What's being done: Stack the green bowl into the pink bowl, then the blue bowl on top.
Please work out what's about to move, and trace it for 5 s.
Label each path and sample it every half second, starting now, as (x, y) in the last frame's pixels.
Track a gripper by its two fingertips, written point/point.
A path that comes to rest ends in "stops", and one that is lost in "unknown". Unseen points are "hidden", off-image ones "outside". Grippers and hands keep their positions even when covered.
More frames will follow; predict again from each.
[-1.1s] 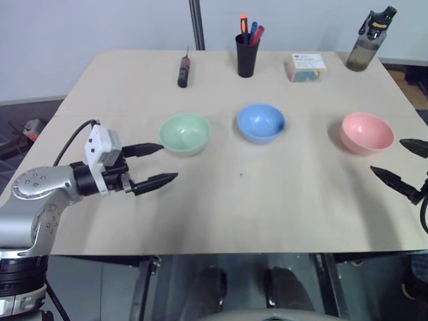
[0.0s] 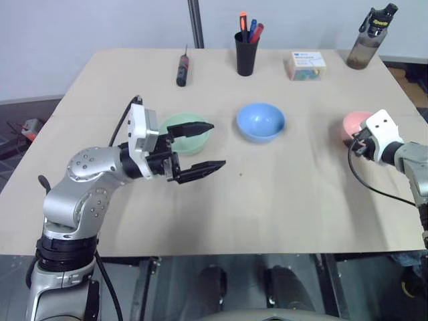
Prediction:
pink bowl: (368, 132) (329, 154) (286, 179) (289, 179) stops
green bowl: (185, 134) (185, 134) (185, 134) (186, 132) (183, 130) (200, 133) (251, 140) (292, 150) (293, 173) (294, 176) (294, 176)
left gripper: (214, 126)/(226, 162) (209, 127)/(222, 160) (200, 125)/(216, 156) (186, 125)/(203, 153) (184, 139)/(195, 159) (204, 148)/(210, 156) (245, 160)/(248, 167) (274, 157)/(273, 166) (255, 112)/(253, 129) (255, 124)/(254, 137) (258, 136)/(258, 143)
right gripper: (353, 134)/(344, 141) (314, 164)/(309, 176) (277, 185)/(271, 207) (284, 149)/(270, 182) (294, 136)/(276, 169) (315, 145)/(294, 177) (352, 166)/(323, 198) (377, 180)/(344, 213) (361, 166)/(330, 200) (351, 160)/(322, 193) (350, 160)/(322, 193)

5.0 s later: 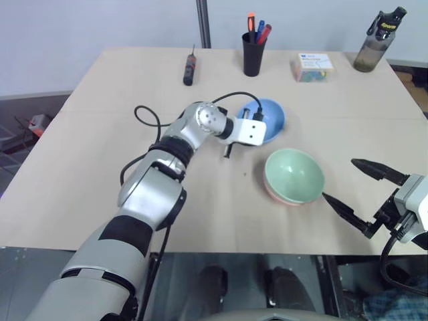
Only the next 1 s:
blue bowl: (261, 121) (276, 147) (295, 168)
left gripper: (258, 136)/(258, 143) (272, 139)/(269, 151) (275, 127)/(272, 144)
right gripper: (350, 160)/(322, 193) (360, 170)/(330, 200) (368, 179)/(338, 207)

